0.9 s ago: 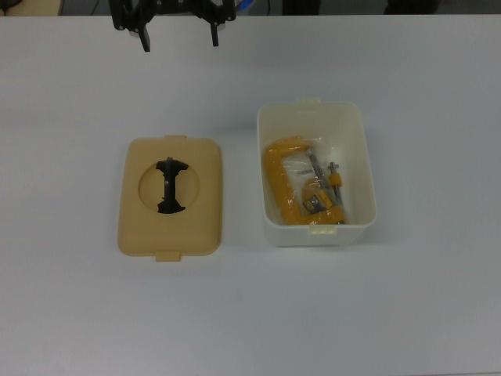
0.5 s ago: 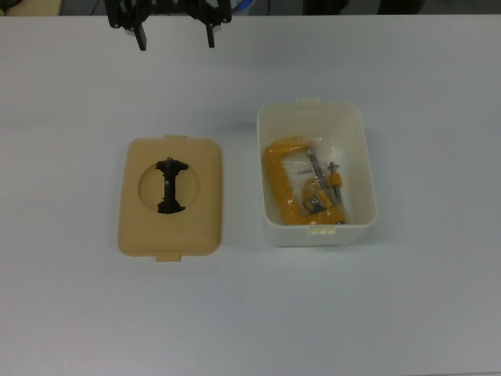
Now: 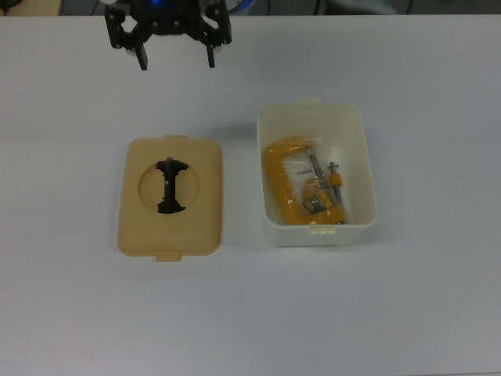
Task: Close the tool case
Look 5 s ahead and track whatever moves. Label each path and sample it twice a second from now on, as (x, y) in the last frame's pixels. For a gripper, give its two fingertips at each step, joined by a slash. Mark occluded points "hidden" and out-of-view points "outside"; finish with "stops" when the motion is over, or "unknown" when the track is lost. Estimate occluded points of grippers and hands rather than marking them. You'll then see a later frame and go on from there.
tan case lid with black handle: (171, 196) (171, 196) (171, 196) (171, 196) (171, 196) (171, 196) (162, 191) (163, 172) (195, 147) (245, 140) (279, 140)
gripper: (147, 66)/(209, 64) (155, 120)/(213, 120) (159, 151)/(211, 153) (149, 166)/(197, 169) (149, 172)/(195, 175) (161, 176)/(182, 178) (157, 179)/(162, 180) (154, 148)/(160, 149) (187, 115)/(194, 115) (247, 110)/(254, 111) (282, 109)/(288, 109)

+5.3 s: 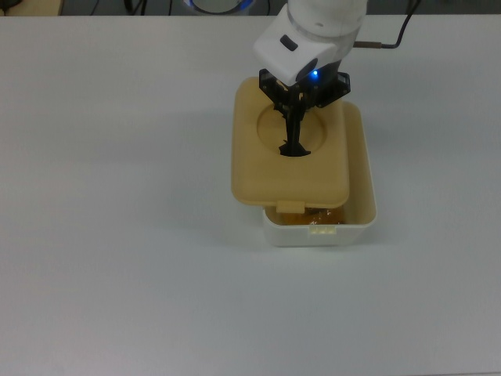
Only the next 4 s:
tan case lid with black handle: (290, 143) (299, 145) (308, 152) (311, 157) stops
gripper: (292, 117)/(298, 117) (300, 118)/(306, 118) (312, 124)/(318, 125) (314, 133)/(321, 134) (302, 135)/(332, 139) (290, 122)/(344, 126) (246, 87)/(304, 90) (202, 82)/(259, 84) (185, 69)/(243, 71)

